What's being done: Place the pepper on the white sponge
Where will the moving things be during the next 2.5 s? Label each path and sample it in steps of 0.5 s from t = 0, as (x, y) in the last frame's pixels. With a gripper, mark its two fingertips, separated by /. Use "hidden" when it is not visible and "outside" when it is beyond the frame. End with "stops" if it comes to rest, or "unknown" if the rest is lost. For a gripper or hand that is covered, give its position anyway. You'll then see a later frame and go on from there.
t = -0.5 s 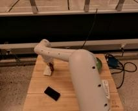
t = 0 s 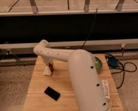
dark red pepper: (51, 67) (51, 67) (50, 68) (54, 68) (62, 64) hidden
robot's right gripper: (50, 65)/(49, 66) (52, 65)/(47, 67) (54, 64)/(45, 68) (55, 63)/(43, 68) stops

